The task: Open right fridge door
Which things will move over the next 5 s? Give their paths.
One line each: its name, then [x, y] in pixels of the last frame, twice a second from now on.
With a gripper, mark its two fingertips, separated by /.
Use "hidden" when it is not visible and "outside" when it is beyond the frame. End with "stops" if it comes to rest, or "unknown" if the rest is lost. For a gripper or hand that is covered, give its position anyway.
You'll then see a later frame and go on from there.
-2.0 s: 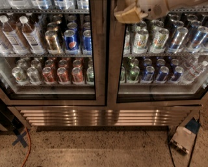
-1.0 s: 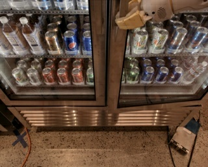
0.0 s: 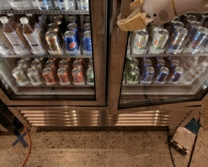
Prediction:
yellow two-finger gripper: [117, 22]/[120, 16] [118, 24]/[122, 19] [119, 26]/[123, 20] [120, 27]/[123, 21] [120, 26]/[124, 20] [120, 26]/[123, 20] [120, 27]/[124, 21] [122, 29]/[125, 22] [123, 30]/[126, 23] stops

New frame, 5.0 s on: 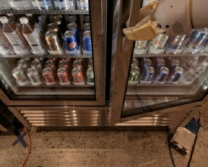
yellow two-finger gripper: [124, 30]/[128, 23] [124, 31]/[128, 23] [125, 31]/[129, 24] [126, 31]/[131, 24] [128, 31]/[133, 24] [131, 30]/[136, 24] [137, 29]/[141, 24] [144, 27]/[146, 24] [149, 28]/[150, 26] [155, 32]/[155, 29] [157, 33]/[158, 30]

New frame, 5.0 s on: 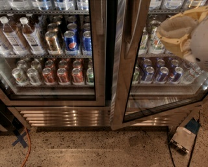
yellow two-finger gripper: [157, 33]/[158, 30] [157, 33]/[158, 30] [149, 33]/[149, 31] [130, 32]/[131, 29] [118, 34]/[118, 31] [100, 48]/[101, 45] [91, 55]/[92, 52] [85, 60]/[85, 57] [78, 65]/[79, 63] [79, 64]/[79, 61] [80, 62]/[80, 59]

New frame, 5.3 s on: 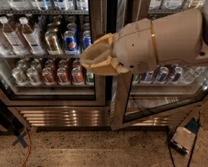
yellow two-finger gripper: [80, 61]/[81, 58] [86, 81]/[98, 39] [98, 97]/[132, 15] [99, 96]/[136, 13] [101, 95]/[140, 10] [101, 95]/[143, 8] [101, 95]/[143, 8] [101, 95]/[143, 8] [101, 95]/[143, 8] [107, 89]/[152, 5] [118, 78]/[172, 1]

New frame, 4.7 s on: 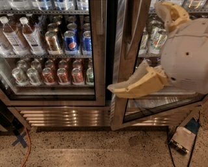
yellow two-finger gripper: [108, 87]/[156, 5] [115, 75]/[171, 0] [105, 67]/[169, 0] [106, 67]/[167, 0] [106, 68]/[166, 0] [106, 68]/[164, 0] [105, 68]/[163, 0] [109, 66]/[168, 0] [119, 61]/[183, 0] [118, 63]/[181, 4] [117, 67]/[174, 15]

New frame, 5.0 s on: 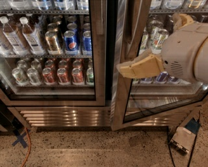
yellow two-finger gripper: [117, 67]/[174, 15] [118, 68]/[171, 25] [113, 61]/[166, 19] [108, 53]/[160, 11] [107, 45]/[155, 7] [117, 35]/[147, 13] [125, 28]/[146, 13] [126, 26]/[147, 13] [129, 24]/[150, 14] [131, 24]/[151, 14] [133, 24]/[153, 15]

